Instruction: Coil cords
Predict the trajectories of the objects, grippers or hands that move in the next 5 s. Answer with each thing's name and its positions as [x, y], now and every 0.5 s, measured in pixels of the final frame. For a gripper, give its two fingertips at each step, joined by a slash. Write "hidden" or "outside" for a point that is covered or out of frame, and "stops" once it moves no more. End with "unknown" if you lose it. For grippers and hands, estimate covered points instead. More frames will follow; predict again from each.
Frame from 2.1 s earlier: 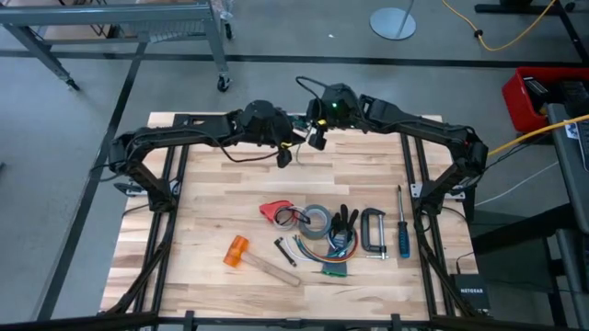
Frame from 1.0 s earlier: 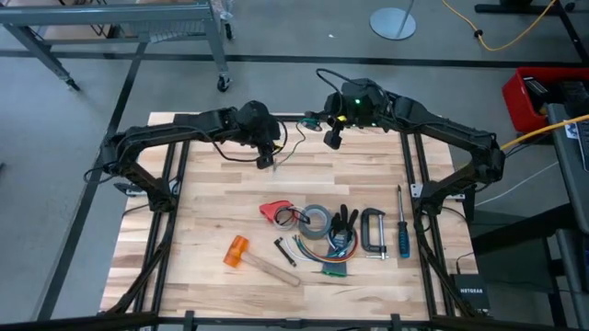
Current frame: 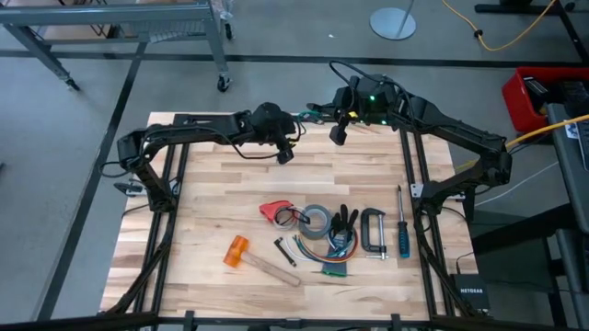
green cord: [306, 122] [305, 120] [306, 118] [306, 108] [306, 116] [313, 126] [317, 136] [312, 134] [303, 127] [296, 106] [289, 106]
robot's left gripper: [294, 132]/[297, 139] [294, 132]/[297, 138] [295, 135]/[296, 135] [302, 137]/[303, 137] [298, 128]/[298, 128] [294, 129]/[294, 129] [291, 116]/[291, 116] [291, 104]/[291, 104] [278, 114]/[278, 114] [287, 127]/[287, 127] [297, 136]/[297, 136]
robot's right gripper: [320, 109]/[320, 109] [318, 106]/[318, 106] [320, 104]/[320, 104] [319, 91]/[319, 91] [317, 104]/[317, 104] [324, 115]/[324, 115] [329, 131]/[329, 131] [326, 141]/[326, 141] [314, 121]/[314, 121] [312, 79]/[312, 79] [291, 98]/[291, 98]

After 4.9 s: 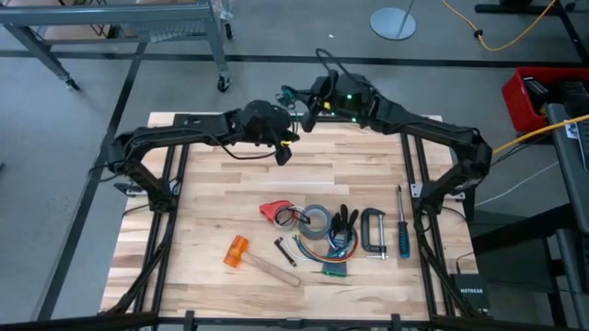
green cord: [288, 104] [294, 113] [299, 121] [301, 131] [305, 130] [308, 127] [307, 126] [306, 124] [306, 121] [293, 108] [288, 106]
robot's left gripper: [297, 137]/[297, 137] [299, 131]/[299, 131] [297, 125]/[297, 125] [288, 126]/[288, 126] [284, 128]/[285, 131] [284, 127]/[286, 132] [284, 128]/[285, 132] [283, 130]/[284, 132] [283, 129]/[283, 129] [290, 124]/[290, 124] [298, 127]/[298, 127]
robot's right gripper: [294, 94]/[294, 94] [296, 101]/[296, 101] [305, 117]/[305, 117] [307, 129]/[307, 129] [316, 120]/[316, 120] [320, 116]/[320, 116] [319, 115]/[319, 115] [317, 113]/[317, 113] [316, 110]/[316, 110] [302, 97]/[302, 96] [293, 94]/[293, 94]

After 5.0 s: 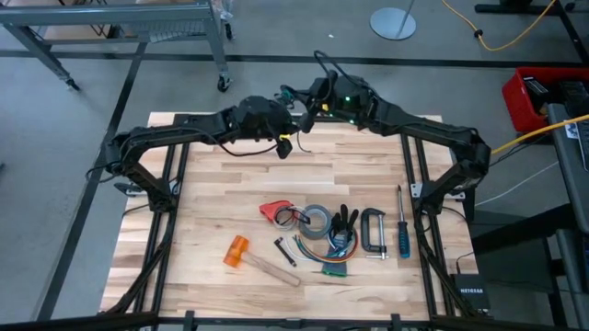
green cord: [288, 106] [293, 114] [297, 121] [299, 129] [302, 142] [304, 144] [306, 139] [308, 134] [318, 131] [327, 129] [329, 128]
robot's left gripper: [298, 127]/[298, 127] [298, 127]/[298, 127] [299, 127]/[299, 127] [298, 129]/[298, 129] [293, 135]/[293, 135] [291, 142]/[291, 142] [296, 138]/[296, 140] [293, 137]/[294, 143] [293, 137]/[294, 143] [294, 138]/[295, 143] [313, 139]/[313, 146]
robot's right gripper: [293, 94]/[293, 94] [292, 102]/[292, 102] [297, 110]/[297, 110] [307, 122]/[307, 122] [310, 135]/[310, 135] [311, 142]/[311, 142] [306, 133]/[306, 132] [314, 124]/[314, 124] [331, 115]/[331, 115] stops

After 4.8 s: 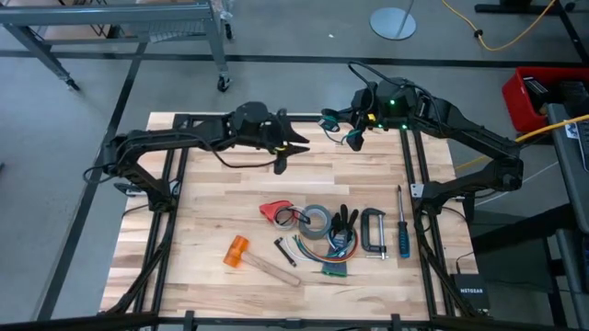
green cord: [333, 128] [323, 129] [313, 130] [306, 127] [305, 126] [309, 128] [304, 134] [306, 130] [307, 129] [304, 124] [303, 119]
robot's left gripper: [308, 141]/[308, 147] [318, 135]/[318, 142] [318, 136]/[318, 144] [318, 136]/[318, 143] [318, 136]/[318, 138] [317, 130]/[317, 130] [312, 116]/[312, 117] [297, 115]/[297, 115] [292, 120]/[292, 120] [294, 130]/[294, 130] [296, 126]/[296, 127]
robot's right gripper: [336, 116]/[336, 116] [331, 116]/[331, 116] [314, 118]/[314, 118] [307, 117]/[307, 117] [305, 116]/[305, 116] [302, 122]/[302, 122] [307, 130]/[307, 130] [311, 126]/[311, 126] [314, 125]/[314, 125] [309, 115]/[309, 115] [305, 107]/[305, 106]

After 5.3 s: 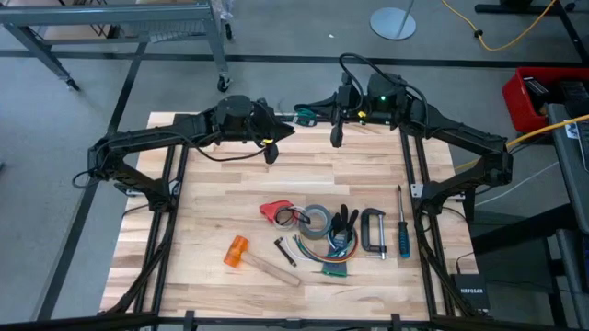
green cord: [304, 118] [309, 123] [314, 128] [318, 133] [320, 138] [319, 137] [314, 132] [314, 133] [315, 137] [312, 139] [307, 138]
robot's left gripper: [293, 128]/[294, 131] [285, 135]/[286, 137] [295, 155]/[295, 156] [309, 159]/[309, 161] [313, 155]/[313, 157] [313, 146]/[314, 157] [315, 147]/[316, 156] [315, 150]/[315, 151] [314, 140]/[314, 140] [298, 130]/[298, 130] [284, 132]/[284, 132]
robot's right gripper: [308, 108]/[308, 108] [310, 112]/[310, 112] [315, 110]/[315, 110] [315, 125]/[315, 124] [316, 130]/[316, 130] [315, 128]/[315, 128] [310, 123]/[310, 123] [311, 124]/[311, 124] [314, 131]/[314, 131] [313, 135]/[313, 135] [311, 135]/[311, 135]

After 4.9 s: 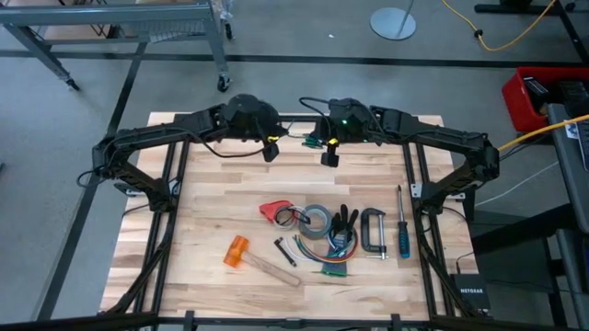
green cord: [310, 141] [297, 127] [290, 110] [296, 114] [305, 121] [306, 135] [307, 149] [306, 149] [298, 138] [286, 114] [285, 102]
robot's left gripper: [287, 130]/[287, 130] [286, 138]/[286, 138] [289, 139]/[290, 141] [279, 144]/[280, 145] [276, 152]/[276, 152] [290, 135]/[290, 136] [299, 135]/[299, 144] [300, 139]/[300, 139] [292, 132]/[292, 133] [273, 103]/[273, 103] [271, 93]/[271, 93]
robot's right gripper: [312, 137]/[312, 137] [299, 120]/[299, 120] [295, 101]/[295, 101] [301, 103]/[301, 103] [310, 112]/[310, 112] [307, 127]/[307, 127] [306, 139]/[306, 139] [305, 140]/[305, 140] [306, 136]/[306, 133] [314, 125]/[315, 122] [288, 132]/[289, 129]

